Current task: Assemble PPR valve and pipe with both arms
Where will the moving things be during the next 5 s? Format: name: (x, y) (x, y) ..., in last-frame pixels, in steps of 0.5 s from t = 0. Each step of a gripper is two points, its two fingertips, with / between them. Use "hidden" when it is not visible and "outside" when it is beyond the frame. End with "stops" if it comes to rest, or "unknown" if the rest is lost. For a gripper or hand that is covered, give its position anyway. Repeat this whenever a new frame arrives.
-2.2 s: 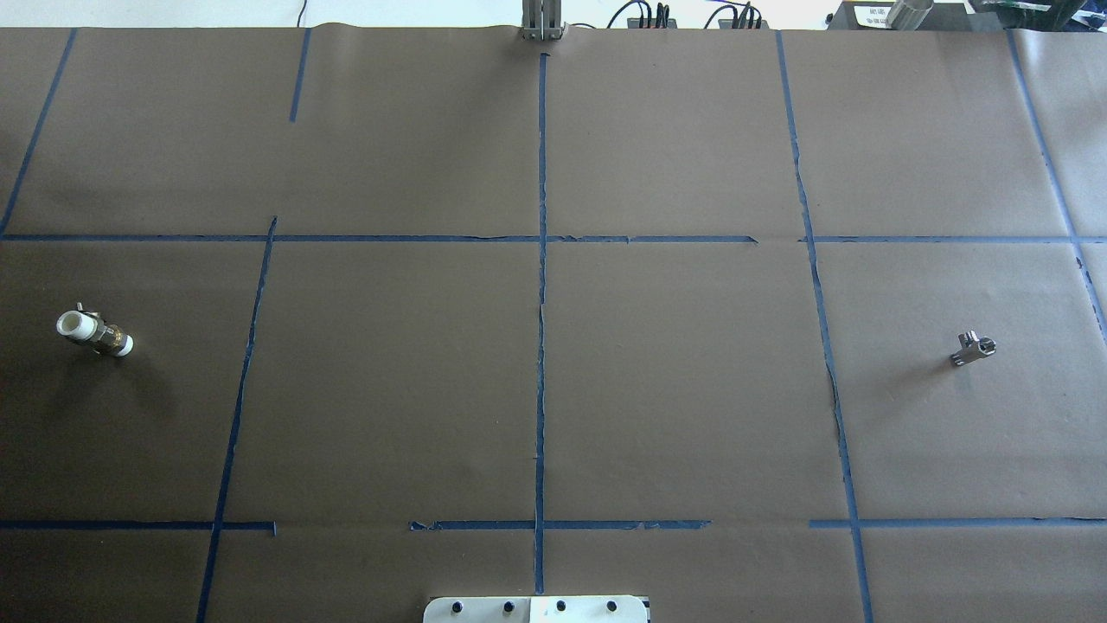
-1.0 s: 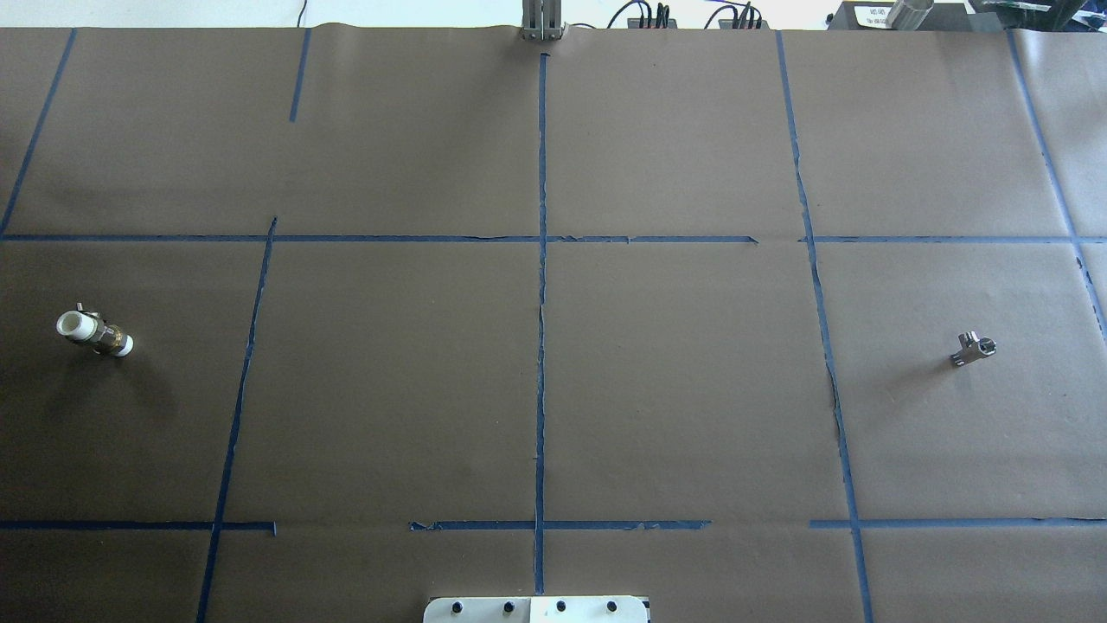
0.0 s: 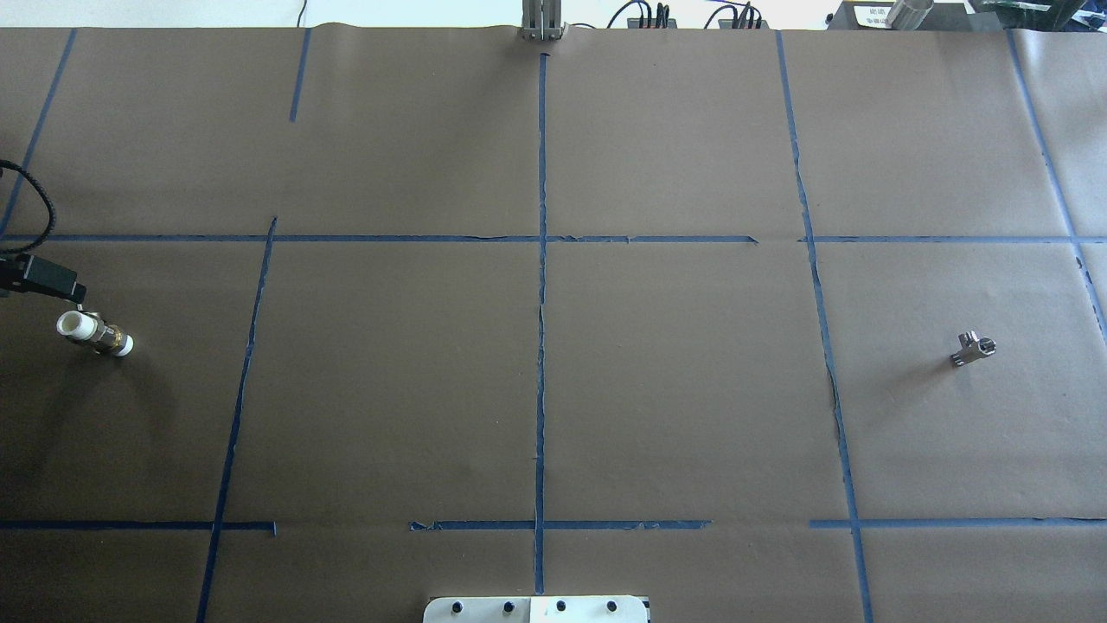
white and brass PPR valve: (95, 332) (95, 332) (95, 332) (96, 332) (106, 323) (180, 306) (350, 307) (476, 315) (519, 332) (536, 339) (536, 338)
robot's left gripper: (15, 288)/(83, 295) (37, 312)/(105, 317) (39, 319)/(105, 323) (54, 320)/(104, 323) (76, 315)/(102, 317) (137, 279)/(165, 279) (338, 294)/(366, 290) (477, 302)/(503, 296) (516, 325)/(541, 318) stops

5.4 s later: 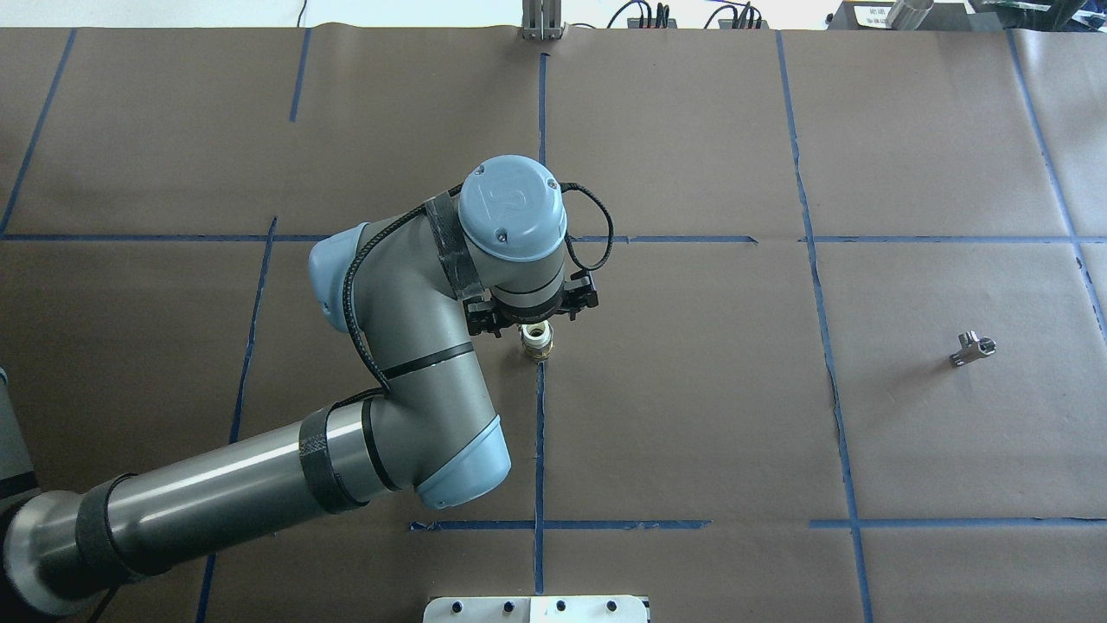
robot's left gripper: (505, 328)/(567, 313) (465, 322)/(537, 318) (290, 279)/(357, 297) outside/(50, 234) outside outside outside stops
robot's right gripper: outside outside outside outside (1104, 254)/outside (1015, 282)/(1077, 273) (977, 320)/(1039, 313) (964, 346)/(1024, 339) (955, 353)/(1014, 344) (951, 357)/(1009, 348) (955, 354)/(981, 350)

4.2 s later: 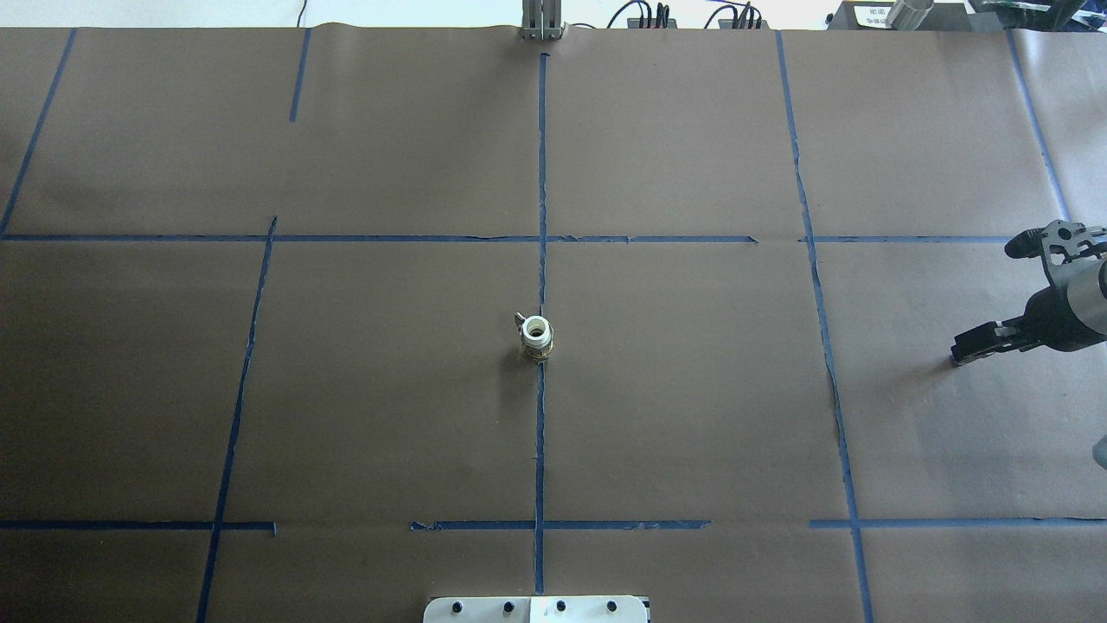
small chrome tee pipe fitting: (972, 350) (972, 350) (972, 350) (926, 317) (857, 284) (734, 260) (617, 265) (546, 293) (534, 316) stops
robot's right gripper: (953, 355)/(1012, 346) (949, 356)/(999, 348) (958, 353)/(975, 351) (929, 332)/(946, 329) (842, 281)/(860, 281) (722, 260)/(741, 264) (601, 260)/(620, 271) (533, 285)/(550, 299) (528, 311)/(544, 325) stops

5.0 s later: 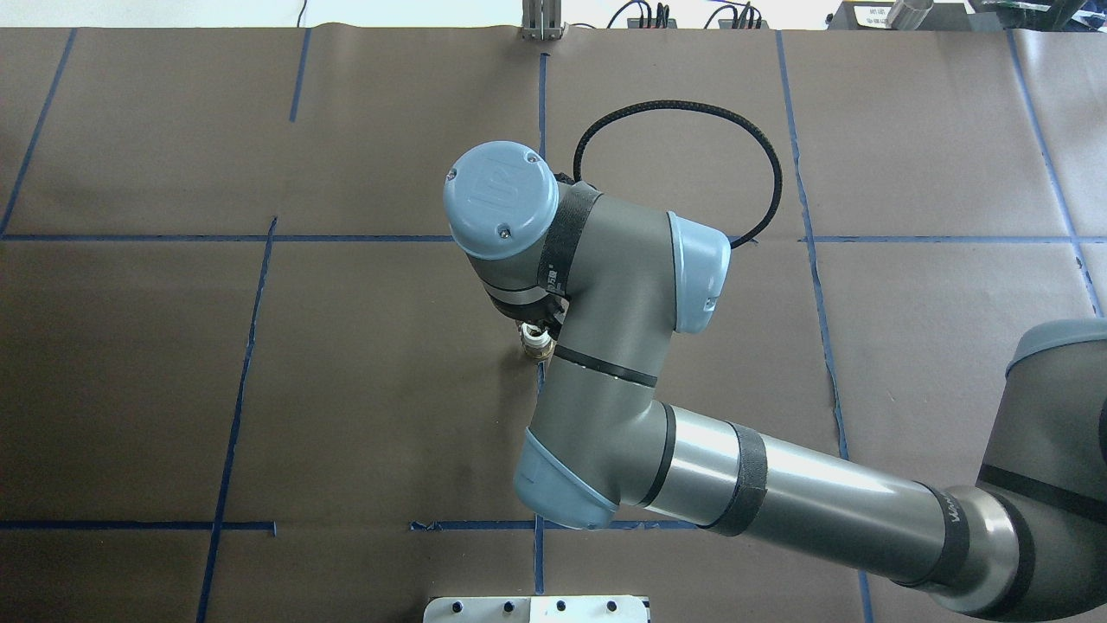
robot's right gripper: (527, 311)/(543, 325) (528, 311)/(544, 324) (526, 313)/(542, 326) (525, 323)/(541, 336) (517, 322)/(551, 344) (502, 297)/(564, 330) (552, 221)/(620, 248) (702, 154)/(773, 168) (907, 140)/(976, 139) outside outside

